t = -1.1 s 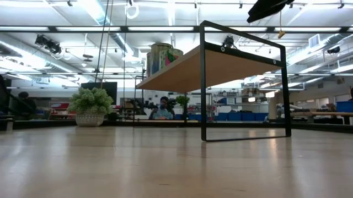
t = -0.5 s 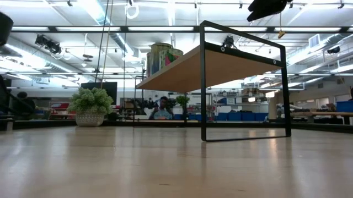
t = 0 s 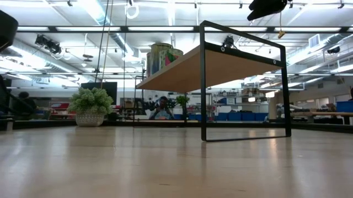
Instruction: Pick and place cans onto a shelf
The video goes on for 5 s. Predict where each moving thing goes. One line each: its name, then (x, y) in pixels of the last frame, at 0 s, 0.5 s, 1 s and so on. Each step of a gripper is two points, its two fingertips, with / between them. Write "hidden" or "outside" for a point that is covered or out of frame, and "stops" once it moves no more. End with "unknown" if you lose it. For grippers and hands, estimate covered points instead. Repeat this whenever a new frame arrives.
green can: hidden hidden (141, 43) (159, 30) (174, 35) (179, 47) (178, 57) (181, 57) stops
robot's left gripper: outside outside (87, 69)/(87, 69) (145, 32)/(145, 32) (165, 31)/(165, 31) (166, 48)/(166, 48) (165, 54)/(165, 54) (168, 54)/(171, 53) (164, 51)/(177, 45) (185, 4)/outside outside
robot's right gripper: (249, 9)/(248, 19) (249, 9)/(248, 19) (249, 9)/(248, 19) (247, 6)/(246, 17) (249, 4)/(247, 14) outside/(248, 11) outside/(248, 10) outside/(247, 6) outside/(247, 6) outside outside

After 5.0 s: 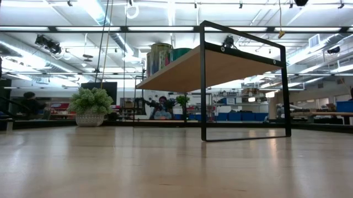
robot's left gripper: outside outside outside outside outside (87, 7)/(87, 7) (86, 11)/(86, 11) (91, 23)/(91, 23) (94, 31)/(94, 31) (97, 51)/(97, 51) (98, 59)/(98, 59)
robot's right gripper: outside outside outside outside outside (280, 14)/(279, 18) (276, 30)/(276, 30) (273, 45)/(273, 45) (270, 54)/(270, 54) (271, 59)/(272, 61) (271, 60)/(272, 61)

